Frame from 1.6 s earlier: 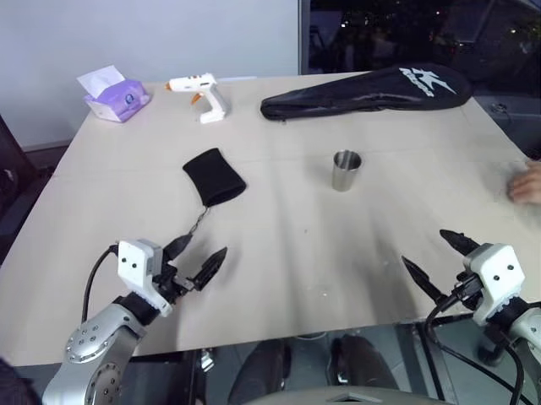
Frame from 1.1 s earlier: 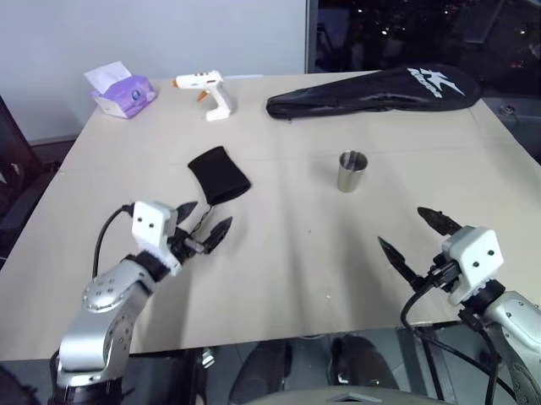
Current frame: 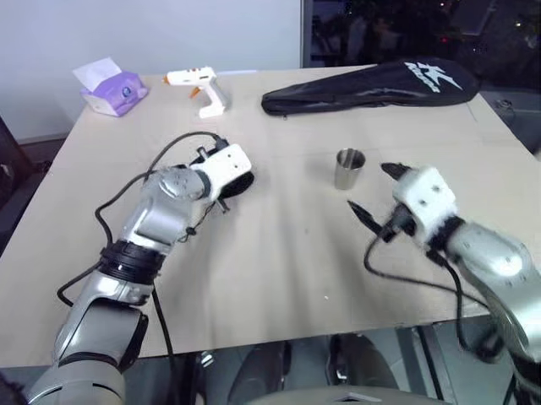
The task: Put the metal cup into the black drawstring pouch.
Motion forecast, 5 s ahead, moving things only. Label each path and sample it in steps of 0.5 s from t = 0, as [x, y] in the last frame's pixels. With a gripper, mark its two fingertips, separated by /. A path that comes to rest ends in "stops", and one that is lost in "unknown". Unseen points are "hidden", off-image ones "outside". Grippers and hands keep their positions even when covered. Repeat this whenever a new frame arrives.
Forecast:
black drawstring pouch: [221, 174] [237, 167] [252, 159] [257, 158] [259, 159] [260, 162] [262, 162] [260, 157] [247, 185] [241, 179] [233, 175]
metal cup: [349, 170] [344, 167] [339, 163] [329, 184] [326, 195] [315, 181] [297, 168] [284, 186] [287, 186] [283, 190] [278, 194]
left gripper: [219, 168]/[241, 180] [241, 162]/[256, 170] [263, 156]/[271, 161] [269, 155]/[276, 159] [270, 157]/[277, 161] [275, 160]/[281, 165] [280, 165]/[284, 170] [274, 176]/[278, 180] [266, 187]/[269, 192] [268, 183]/[270, 187] [267, 179]/[269, 183]
right gripper: [347, 200]/[381, 165] [342, 182]/[363, 159] [336, 164]/[345, 153] [322, 198]/[331, 178] [317, 210]/[325, 189] [306, 187]/[315, 176] [289, 170]/[300, 165] [278, 188]/[289, 184] [288, 185]/[299, 183] [281, 192]/[292, 190] [274, 200]/[284, 197]

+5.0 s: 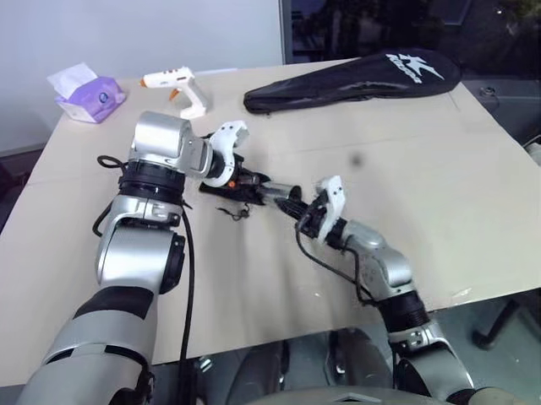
black drawstring pouch: [233, 175] [242, 162] [249, 151] [250, 147] [251, 143] [255, 136] [259, 173] [257, 170] [254, 167] [255, 163] [264, 149]
metal cup: [278, 194] [270, 182] [264, 172] [265, 166] [266, 161] [270, 155] [270, 175] [270, 173] [265, 167] [262, 161] [266, 141]
left gripper: [267, 179]/[269, 183] [275, 177]/[277, 181] [282, 173]/[283, 177] [282, 166]/[284, 171] [282, 159]/[284, 164] [282, 153]/[284, 157] [281, 160]/[283, 165] [272, 154]/[274, 159] [264, 148]/[265, 152] [258, 140]/[260, 145] [254, 116]/[256, 120]
right gripper: [274, 200]/[284, 197] [263, 192]/[273, 186] [255, 184]/[265, 177] [256, 178]/[266, 170] [258, 171]/[267, 164] [262, 166]/[272, 158] [256, 185]/[269, 174] [268, 191]/[284, 170] [263, 202]/[275, 187] [263, 199]/[269, 189] [316, 146]/[319, 141]

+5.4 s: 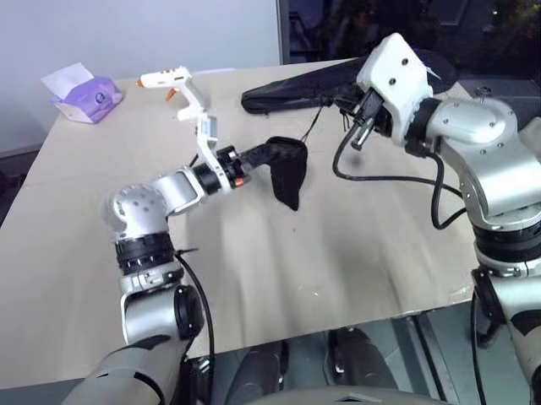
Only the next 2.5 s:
black drawstring pouch: [288, 170] [313, 167] [313, 173] [313, 174] [314, 176] [315, 179]
left gripper: [276, 147]/[278, 152] [303, 125]/[312, 132] [327, 113]/[340, 121] [335, 113]/[344, 118] [331, 131]/[334, 135] [320, 163]/[322, 168]
right gripper: [331, 100]/[334, 95] [324, 88]/[327, 83] [325, 100]/[328, 95] [330, 104]/[332, 99] [365, 102]/[368, 97] [414, 97]/[417, 92]

